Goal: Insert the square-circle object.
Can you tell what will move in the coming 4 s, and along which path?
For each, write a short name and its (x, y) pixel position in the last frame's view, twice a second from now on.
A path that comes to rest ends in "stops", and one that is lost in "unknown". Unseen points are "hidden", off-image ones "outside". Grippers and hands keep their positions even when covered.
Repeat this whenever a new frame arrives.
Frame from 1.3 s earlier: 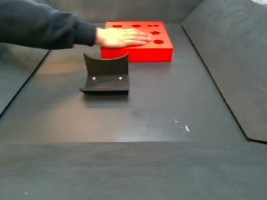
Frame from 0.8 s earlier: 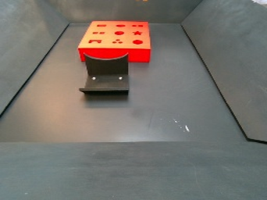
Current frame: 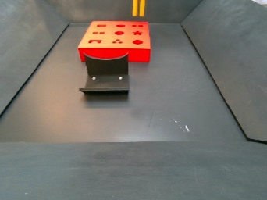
yellow two-pronged peg: (139, 7) (137, 8) (137, 9) (138, 10) (138, 11) (138, 12) (137, 12) (136, 14) (135, 15)

